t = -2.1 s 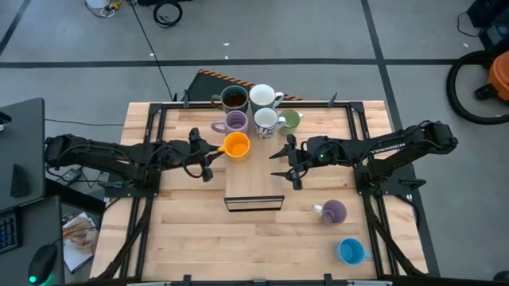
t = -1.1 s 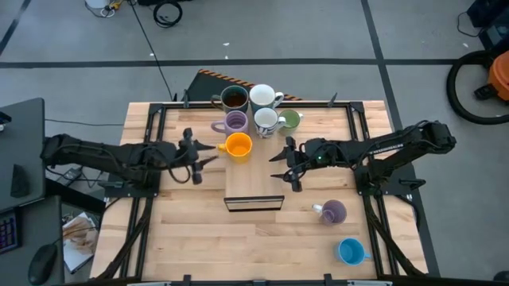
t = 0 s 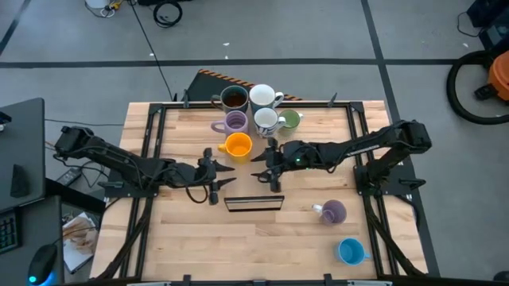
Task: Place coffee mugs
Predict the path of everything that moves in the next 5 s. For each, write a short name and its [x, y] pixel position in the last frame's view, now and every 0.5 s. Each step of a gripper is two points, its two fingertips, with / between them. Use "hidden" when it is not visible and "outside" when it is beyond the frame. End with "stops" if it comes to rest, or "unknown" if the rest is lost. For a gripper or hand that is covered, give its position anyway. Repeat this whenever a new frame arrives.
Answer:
light green mug: [289, 122] [289, 122] [289, 122] [289, 122] [289, 122] [289, 122] [289, 122] [296, 128] [300, 135] [290, 144] [277, 145]
robot's left gripper: [235, 170]/[236, 178] [233, 167]/[235, 175] [232, 173]/[233, 181] [226, 173]/[227, 182] stops
robot's right gripper: [252, 174]/[251, 162] [245, 172]/[245, 160] [250, 174]/[249, 161] [281, 154]/[282, 141] [290, 139]/[289, 128] [294, 136]/[293, 127] [294, 132]/[293, 128] [297, 137]/[297, 136] [301, 148]/[301, 148] [291, 157]/[291, 157] [275, 159]/[275, 159]

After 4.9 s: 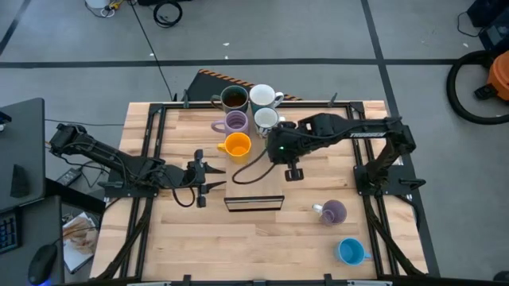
light green mug: [278, 145] [274, 145] [270, 144] stops
robot's right gripper: [278, 158]/[278, 158] [272, 156]/[272, 155] [268, 155]/[268, 152] [270, 151]/[269, 148] [270, 152]/[270, 147] [285, 154]/[285, 149] [275, 168]/[275, 164] [270, 166]/[270, 162] [272, 171]/[272, 167] [298, 189]/[298, 185] [314, 211]/[317, 201]

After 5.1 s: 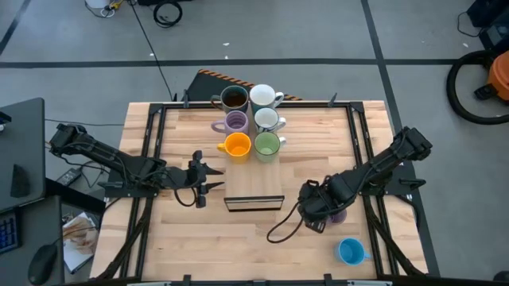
purple mug with white handle: [332, 212] hidden hidden hidden [290, 171] [256, 177] [248, 176] [249, 172] stops
robot's left gripper: [223, 174]/[224, 182] [223, 173]/[224, 182] [224, 173]/[224, 182] [221, 172]/[222, 180] [218, 174]/[219, 183] [217, 181]/[217, 190] [217, 181]/[217, 190] [223, 169]/[226, 184] [230, 165]/[234, 180] [235, 171]/[236, 180] [235, 175]/[236, 179]
robot's right gripper: [316, 214]/[320, 204] [325, 223]/[331, 215] [326, 217]/[327, 216] [320, 195]/[321, 194] [291, 182]/[291, 181] [261, 190]/[261, 189] [251, 189]/[251, 189] [251, 183]/[251, 183] stops

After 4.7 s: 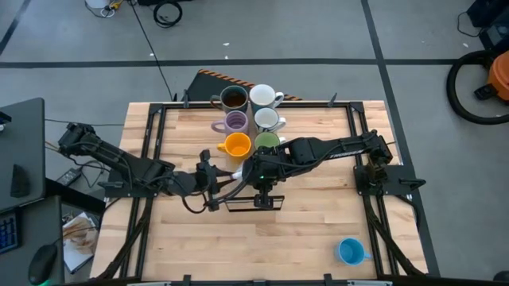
purple mug with white handle: [249, 172] [249, 172] [247, 174] [242, 173] [237, 171] stops
robot's left gripper: [235, 174]/[236, 178] [235, 175]/[236, 179] [231, 178]/[232, 182] [229, 179]/[230, 183] [225, 177]/[226, 181] [224, 170]/[226, 178] [221, 169]/[223, 177] [213, 166]/[215, 175] [212, 163]/[215, 171] [211, 157]/[215, 165] [211, 155]/[215, 163]
robot's right gripper: [251, 185]/[251, 184] [250, 189]/[250, 183] [258, 190]/[257, 181] [266, 201]/[266, 192] [272, 205]/[272, 196] [272, 205]/[272, 196] [279, 204]/[279, 195] [298, 228]/[298, 220] [319, 255]/[323, 248] [336, 257]/[342, 252] [341, 259]/[346, 254]

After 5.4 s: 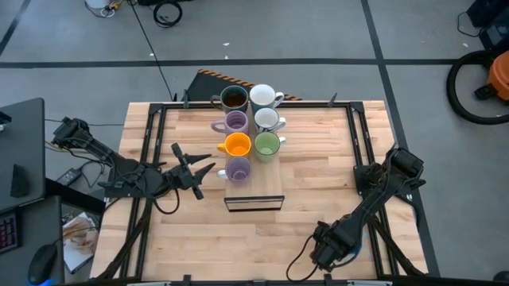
blue mug: [347, 244] hidden [318, 185] [306, 171] hidden [319, 174] [315, 176] [316, 177] [317, 177] [317, 178] hidden
robot's right gripper: [341, 254]/[343, 252] [337, 231]/[337, 231] [316, 196]/[316, 196] [307, 180]/[307, 179] [314, 187]/[315, 187] [314, 189]/[315, 188] [308, 192]/[309, 189] [310, 192]/[309, 184] [324, 189]/[321, 182] [319, 193]/[319, 192] [303, 186]/[303, 185]

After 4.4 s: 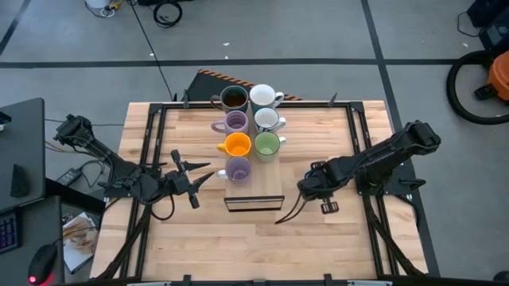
blue mug: [317, 178] hidden hidden hidden hidden [266, 174] stops
robot's left gripper: [210, 164]/[214, 172] [210, 164]/[214, 172] [210, 164]/[214, 172] [210, 164]/[214, 172] [210, 164]/[214, 172] [209, 168]/[212, 177] [204, 170]/[205, 178] [206, 173]/[206, 182] [201, 163]/[202, 170] [202, 165]/[202, 166] [201, 163]/[201, 163]
robot's right gripper: [320, 192]/[319, 191] [306, 187]/[306, 187] [286, 187]/[286, 186] [275, 182]/[275, 181] [273, 185]/[272, 183] [275, 184]/[273, 176] [295, 176]/[295, 166] [308, 173]/[307, 163] [309, 161]/[309, 155] [309, 154]/[309, 149] [312, 146]/[312, 143]

